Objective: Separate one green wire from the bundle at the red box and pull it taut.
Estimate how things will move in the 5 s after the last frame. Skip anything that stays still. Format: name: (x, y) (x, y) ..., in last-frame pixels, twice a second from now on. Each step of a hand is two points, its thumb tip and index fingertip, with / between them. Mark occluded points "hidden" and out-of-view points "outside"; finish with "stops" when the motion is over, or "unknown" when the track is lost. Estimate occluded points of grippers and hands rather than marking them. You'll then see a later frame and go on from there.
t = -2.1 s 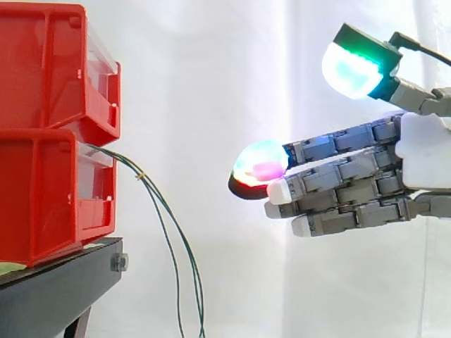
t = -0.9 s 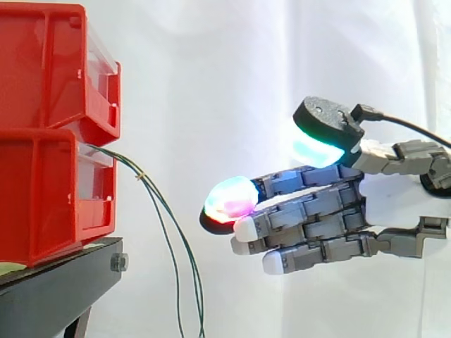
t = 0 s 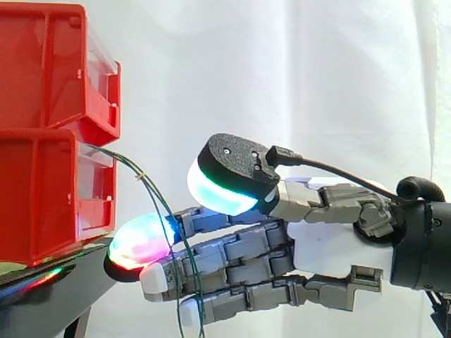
green wire with yellow tag: (178, 227) (180, 227) (189, 226) (195, 221) (203, 217) (211, 213) (237, 194) (238, 192) (243, 191) (256, 184) (265, 181)
plain green wire: (179, 230) (181, 229) (189, 226) (195, 223) (203, 219) (211, 214) (236, 194) (238, 192) (241, 189) (252, 179) (257, 175)
plain green wire: (163, 227) (171, 227) (185, 226) (192, 224) (198, 220) (204, 216) (230, 199) (233, 196) (237, 190) (249, 179) (249, 179)
five-fingered robot hand: (197, 194)/(117, 243) (199, 211)/(121, 268) (203, 182)/(135, 242) (195, 171)/(138, 220) (192, 169)/(142, 209) (192, 167)/(146, 200) (198, 157)/(164, 171) (203, 157)/(172, 167) (210, 159)/(183, 165) (220, 150)/(196, 156) (229, 154)/(203, 153)

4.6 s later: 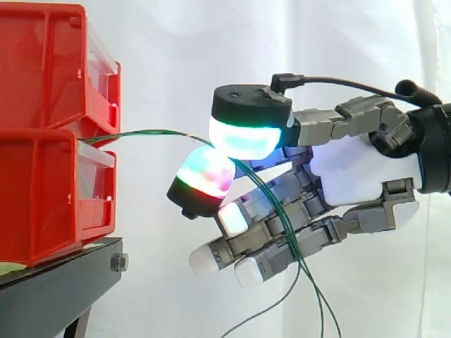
green wire with yellow tag: (259, 182) (267, 180) (275, 178) (276, 172) (274, 169) (273, 165) (275, 167) (277, 168) (279, 166) (282, 165) (285, 165)
plain green wire: (254, 177) (257, 175) (260, 173) (261, 169) (261, 163) (264, 161) (264, 160) (259, 158) stops
plain green wire: (251, 177) (248, 180) (246, 183) (245, 184) (246, 180) (247, 178) (244, 182) (229, 185) (219, 187) (216, 189) (214, 190)
five-fingered robot hand: (222, 149)/(199, 154) (231, 156)/(204, 153) (240, 163)/(210, 152) (234, 150)/(214, 151) (233, 140)/(218, 147) (240, 139)/(221, 145) (247, 149)/(223, 146) (242, 147)/(225, 147) (241, 142)/(227, 148) (247, 144)/(227, 147) (252, 147)/(228, 147)

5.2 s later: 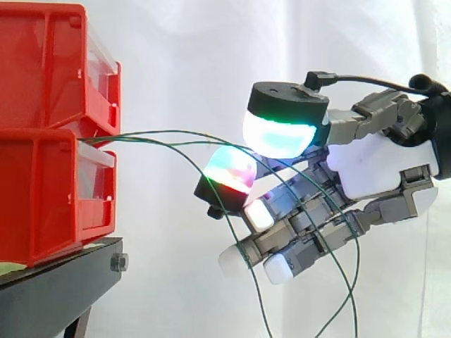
green wire with yellow tag: (282, 163) (279, 173) (280, 173) (274, 174) (277, 166) (279, 162) stops
plain green wire: (215, 192) (211, 192) (209, 192) (209, 192) (203, 194) stops
five-fingered robot hand: (254, 147)/(229, 149) (252, 154)/(234, 153) (258, 154)/(235, 156) (256, 159)/(239, 156) (250, 151)/(240, 154) (246, 137)/(240, 153) (249, 148)/(240, 153) (248, 150)/(240, 153) (246, 145)/(240, 152) stops

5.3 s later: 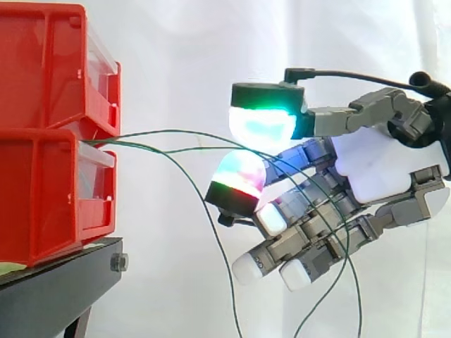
green wire with yellow tag: (281, 161) (282, 161) (283, 162) (283, 162) (284, 162) (284, 164) (286, 155) (288, 147) stops
plain green wire: (268, 161) (267, 160) (266, 160) (265, 159) (265, 159) (267, 159) (268, 153) (268, 148) stops
five-fingered robot hand: (241, 141)/(240, 152) (246, 136)/(241, 152) (250, 131)/(242, 153) (248, 144)/(242, 153) (245, 141)/(243, 153) (255, 150)/(244, 153) (257, 144)/(244, 147) (259, 138)/(243, 141) (250, 133)/(245, 139) (251, 129)/(246, 140) (257, 128)/(246, 140)

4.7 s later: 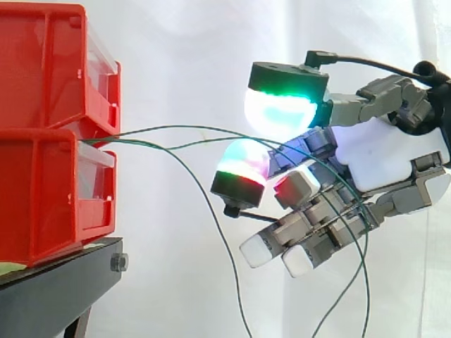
green wire with yellow tag: (291, 148) (290, 150) (290, 152) (289, 154) (290, 156) (290, 158) (291, 155) (291, 148) (292, 142) (283, 134) (270, 116)
plain green wire: (271, 148) (271, 147) (270, 146) (269, 145) (269, 147) (269, 150) (274, 148) (282, 145) (290, 141) (289, 136) (302, 131)
plain green wire: (205, 196) (206, 194) (208, 192) (209, 191) (211, 192) (213, 194) (215, 196) (217, 200) (220, 203) (217, 202) (222, 198)
five-fingered robot hand: (255, 126)/(247, 141) (258, 130)/(246, 140) (261, 134)/(246, 139) (264, 138)/(245, 139) (262, 136)/(246, 140) (260, 133)/(246, 142) (257, 130)/(246, 143) (254, 127)/(245, 143) (250, 123)/(244, 143) (245, 116)/(242, 134) (248, 103)/(245, 115)

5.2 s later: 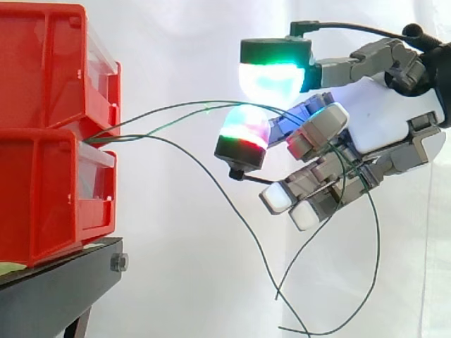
green wire with yellow tag: (266, 107) (266, 108) (265, 109) (264, 111) (264, 113) (264, 113) (265, 113) (278, 151) (275, 190) (278, 202) (293, 183)
plain green wire: (313, 128) (313, 128) (311, 128) (309, 128) (307, 128) (308, 132) (309, 136) (263, 160) (214, 202) (212, 198) (211, 200)
plain green wire: (227, 198) (227, 199) (218, 199) (210, 199) (201, 199) (200, 199) (200, 199) (195, 205) (197, 210) (204, 208) (208, 206)
five-fingered robot hand: (252, 97)/(247, 107) (248, 99)/(248, 108) (247, 93)/(248, 108) (247, 88)/(249, 109) (246, 83)/(249, 109) (248, 92)/(249, 109) (249, 100)/(250, 108) (260, 142)/(260, 146) (273, 186)/(271, 191) (296, 206)/(290, 209) (330, 195)/(319, 196)

